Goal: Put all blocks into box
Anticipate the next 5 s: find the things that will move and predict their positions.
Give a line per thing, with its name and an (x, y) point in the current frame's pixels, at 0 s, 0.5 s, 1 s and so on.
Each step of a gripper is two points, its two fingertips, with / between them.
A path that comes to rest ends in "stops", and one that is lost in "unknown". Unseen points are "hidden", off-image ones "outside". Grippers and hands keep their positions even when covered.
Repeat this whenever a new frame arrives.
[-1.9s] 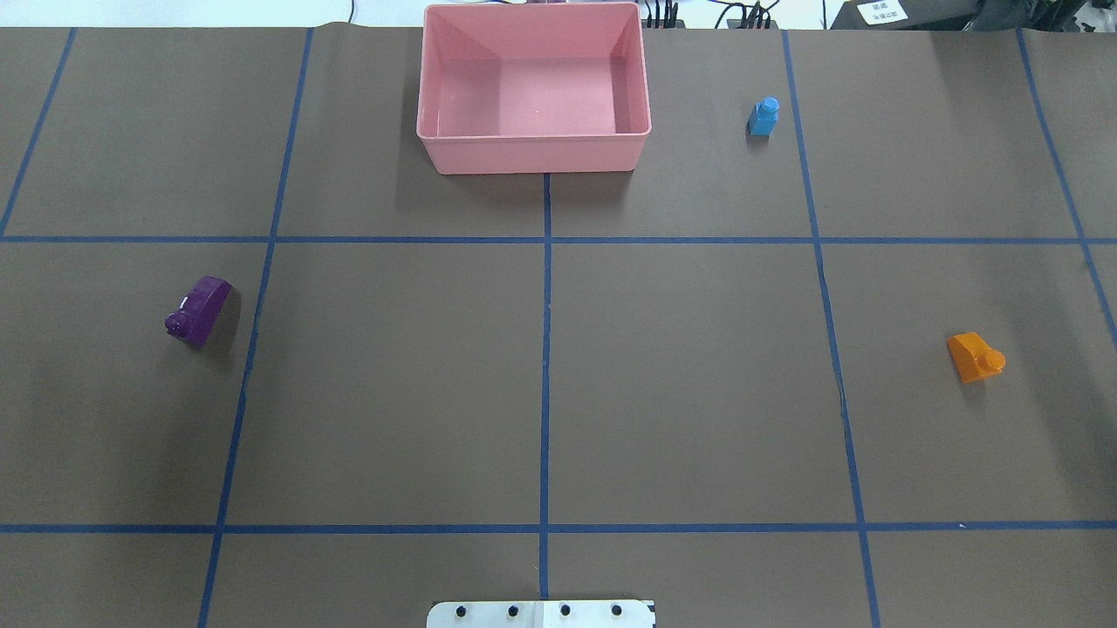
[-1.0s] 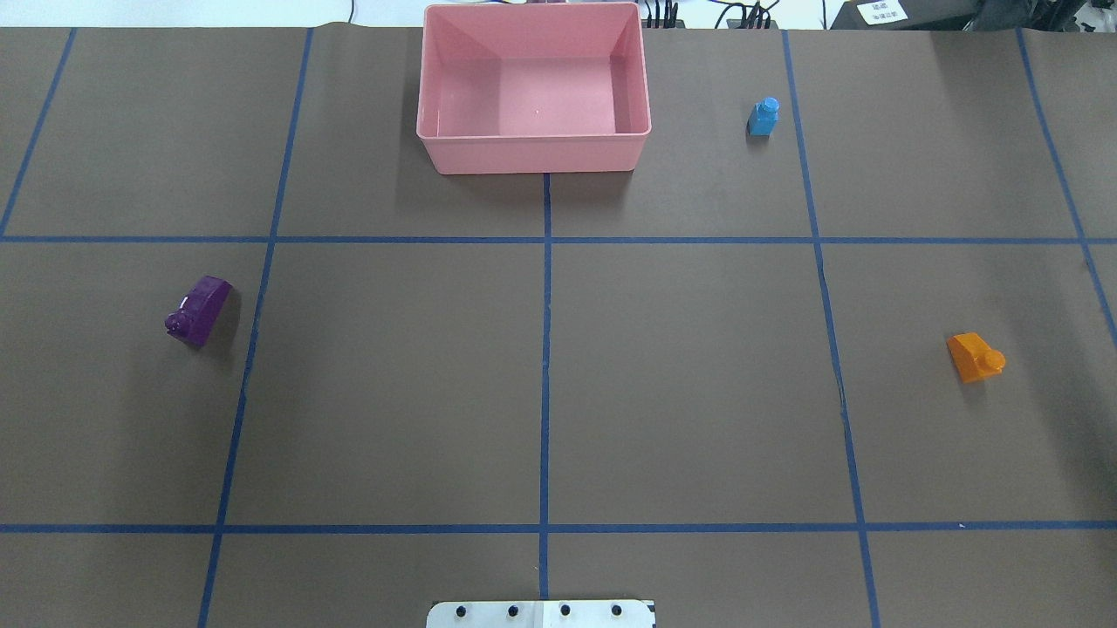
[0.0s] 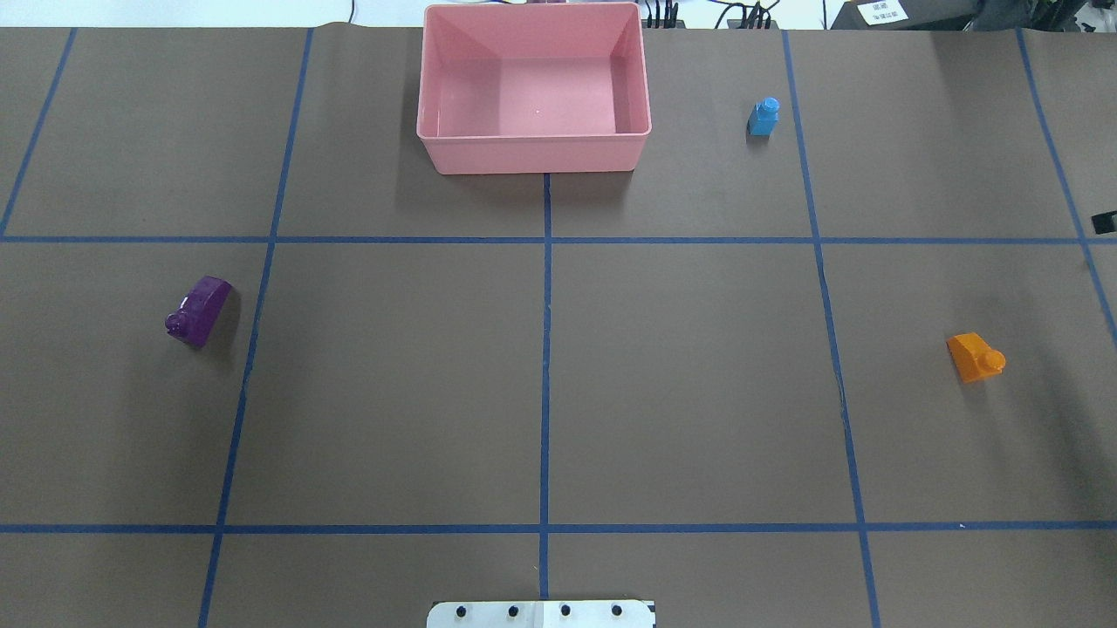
orange block: (976, 358) (976, 358) (976, 358) (976, 358) (971, 358) (932, 302) (811, 194) (687, 105) (621, 67) (612, 109) (600, 124)
robot's right gripper: (1105, 223)/outside (967, 282)/(1027, 269) (959, 333)/(1022, 321) (953, 363)/(1014, 349) (957, 366)/(990, 358) (934, 322)/(956, 316) (808, 196)/(831, 193) (654, 94)/(678, 94) (610, 65)/(632, 64) (607, 76)/(631, 75) (587, 68)/(647, 65)

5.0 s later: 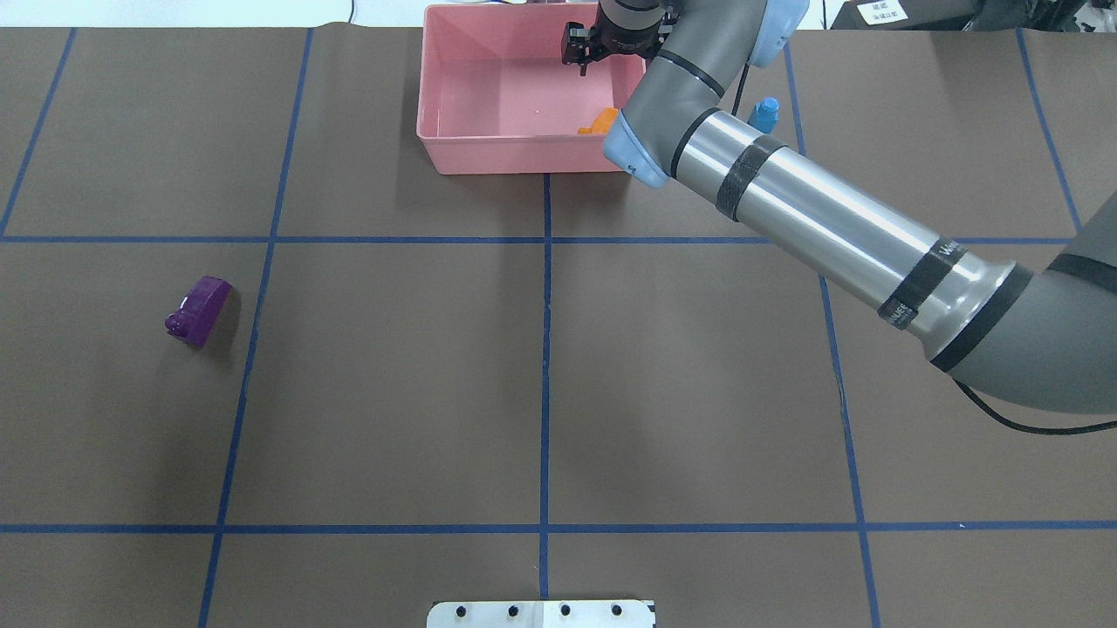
purple block: (199, 310) (199, 310) (199, 310) (199, 310) (199, 310) (202, 309) (233, 251) (338, 135) (427, 40) (444, 71) (448, 103)
robot's left gripper: outside outside outside/(45, 211) (118, 271)/(179, 280) (159, 312)/(215, 324) (188, 316)/(211, 321) (209, 280)/(233, 285) (324, 133)/(350, 135) (419, 29)/(444, 30) (443, 40)/(469, 40) (437, 61)/(502, 62)
robot's right gripper: (588, 70)/(646, 67) (643, 83)/(709, 77) (794, 162)/(861, 151) (855, 203)/(926, 192) (869, 207)/(939, 193) (869, 205)/(939, 192) (869, 205)/(939, 191) (869, 203)/(938, 189) (870, 199)/(940, 186) (849, 175)/(918, 163) (821, 133)/(884, 123)

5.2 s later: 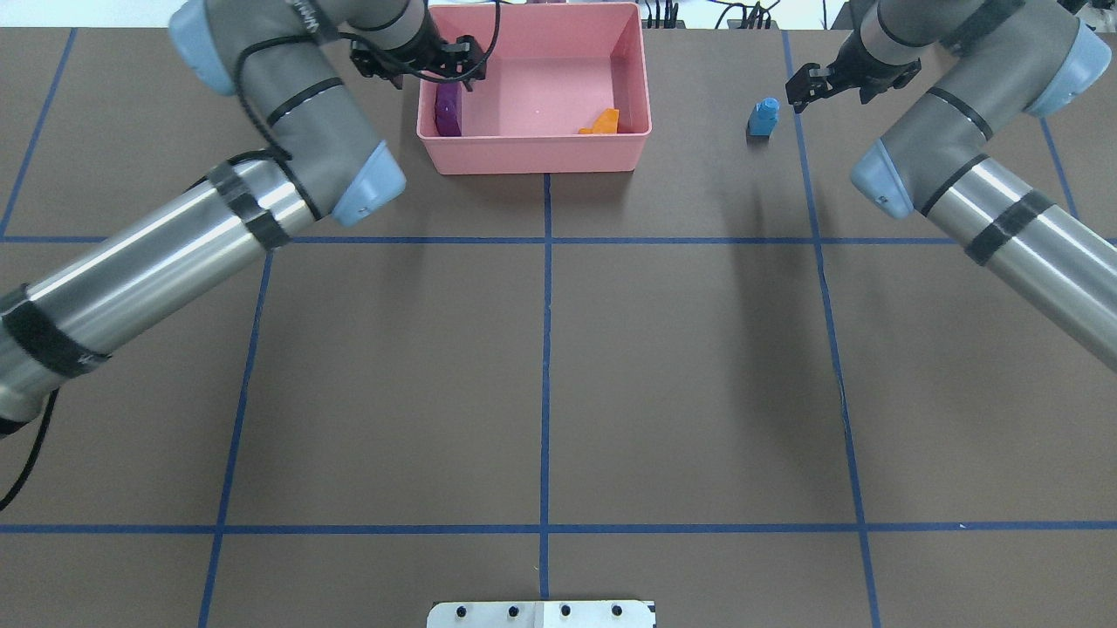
small blue block: (763, 117) (763, 117) (763, 117) (761, 117) (757, 104) (724, 26) (613, 28) (559, 109) (543, 117) stops
robot's left gripper: (403, 80)/(467, 83) (273, 128)/(337, 139) (258, 137)/(322, 148) (259, 138)/(323, 149) (259, 138)/(323, 149) (226, 154)/(291, 167) (193, 166)/(259, 180) (185, 173)/(251, 185) (112, 224)/(182, 236) outside/(54, 328) outside/(64, 437)
robot's right gripper: (800, 109)/(861, 100) (769, 91)/(827, 87) (744, 105)/(797, 103) (744, 120)/(775, 118) (753, 110)/(774, 109) (713, 24)/(735, 26) (604, 19)/(628, 23) (575, 40)/(621, 46) (623, 42)/(691, 45) (778, 81)/(850, 78) (894, 145)/(976, 135)

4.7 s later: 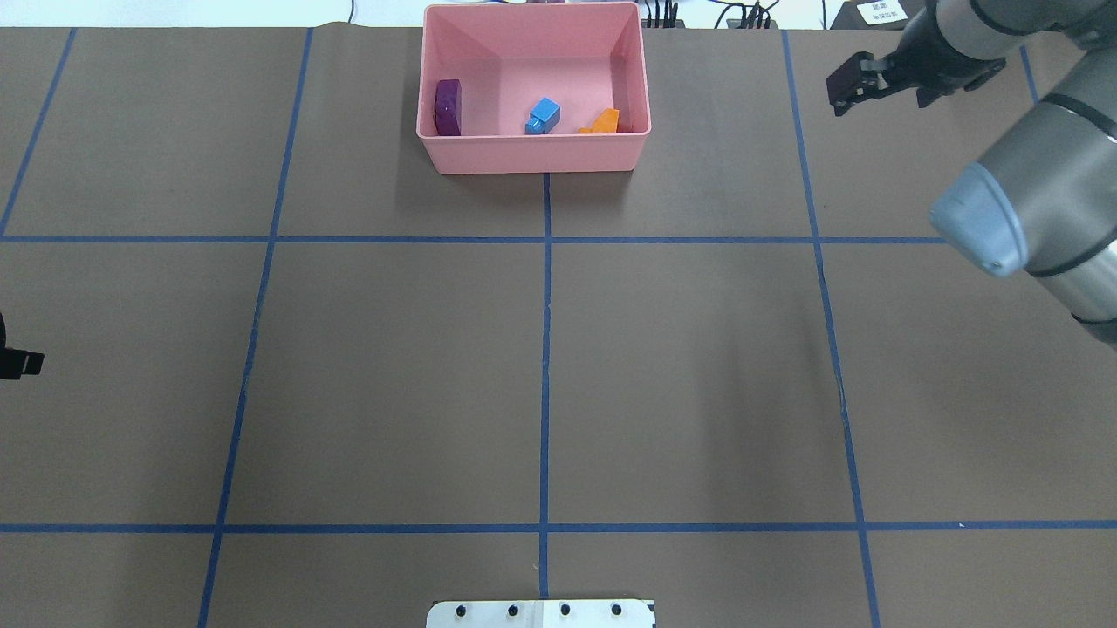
robot's left gripper: outside/(41, 361) (6, 469)/(78, 495) outside outside outside outside outside outside outside outside (172, 539)/(199, 545)
robot's right gripper: (837, 109)/(914, 101) (903, 151)/(985, 140) (905, 150)/(987, 139) (900, 146)/(982, 134) (900, 145)/(982, 133) (898, 144)/(981, 133) (895, 143)/(978, 131) stops

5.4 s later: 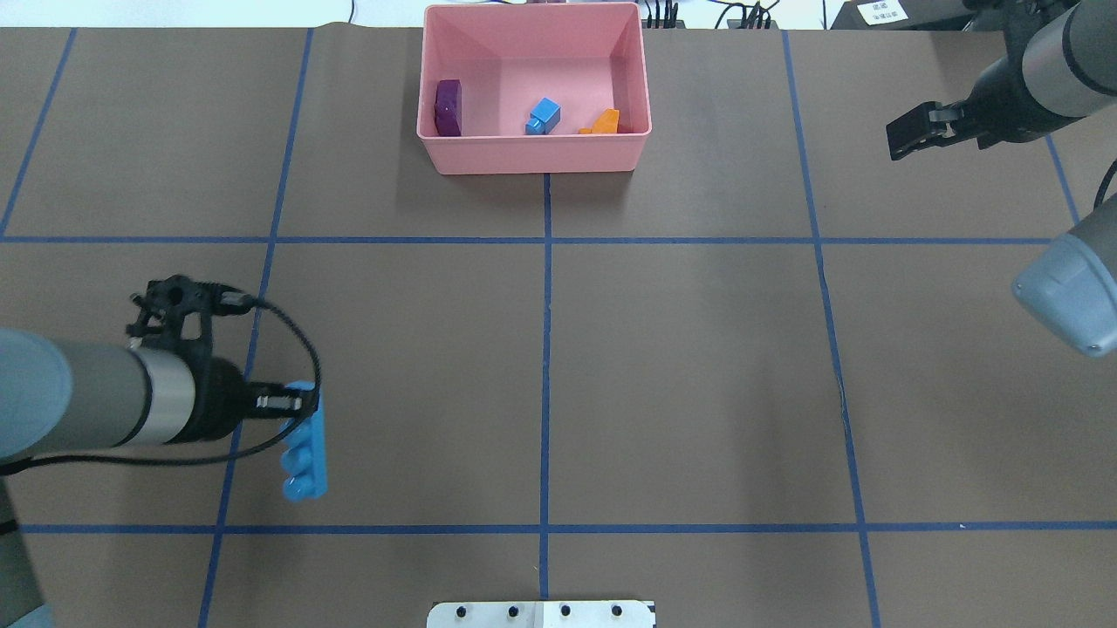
long blue block: (305, 441) (411, 273) (484, 124) (492, 55) (486, 52) (483, 95) (482, 108) stops
robot's left gripper: (279, 409)/(304, 411) (397, 232)/(423, 232) (465, 77)/(491, 75) outside (469, 18)/(492, 16) (471, 55)/(502, 53) (462, 64)/(525, 69) (346, 79)/(411, 98) (223, 100)/(285, 128) (214, 104)/(277, 132) (215, 108)/(278, 134)
robot's right gripper: (894, 152)/(975, 141) (900, 161)/(982, 150) (930, 192)/(1011, 176) (993, 251)/(1072, 234) (1070, 329)/outside outside outside outside outside outside outside

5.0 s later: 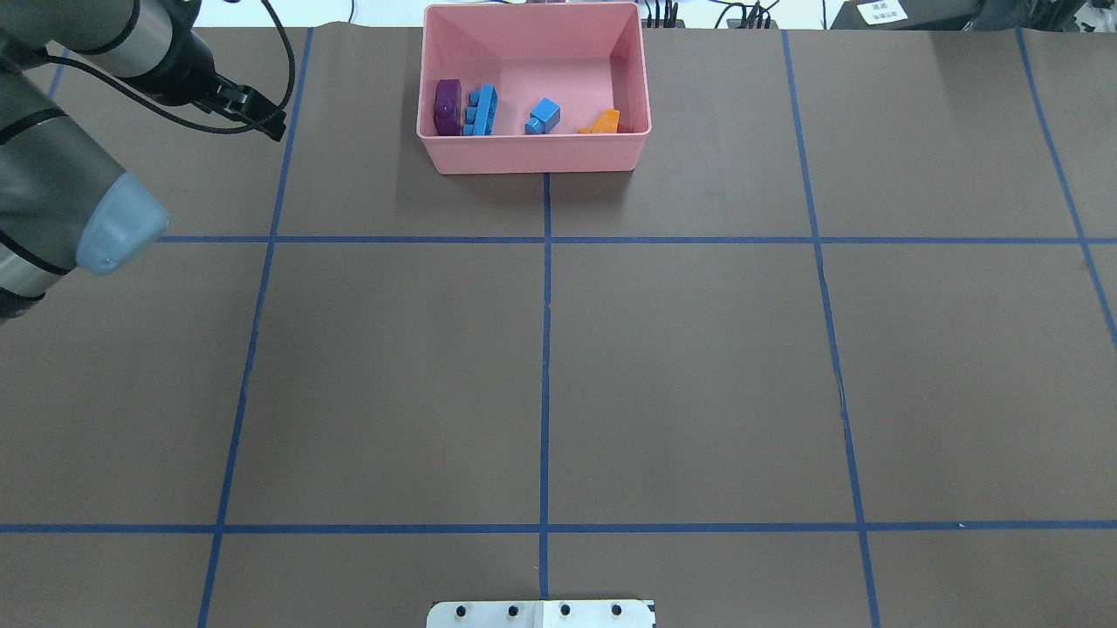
green block: hidden hidden hidden hidden hidden hidden hidden hidden (1114, 131) (865, 99) (686, 66)
robot's left gripper: (215, 108)/(278, 134) (216, 108)/(281, 133) (212, 115)/(276, 138) (207, 120)/(271, 143) (206, 120)/(270, 143) (206, 122)/(270, 145) (193, 133)/(257, 156) (134, 172)/(198, 198) (24, 152)/(86, 182) outside outside
robot's right gripper: outside outside outside outside outside outside outside outside outside (848, 78)/(875, 82) (669, 48)/(695, 53)

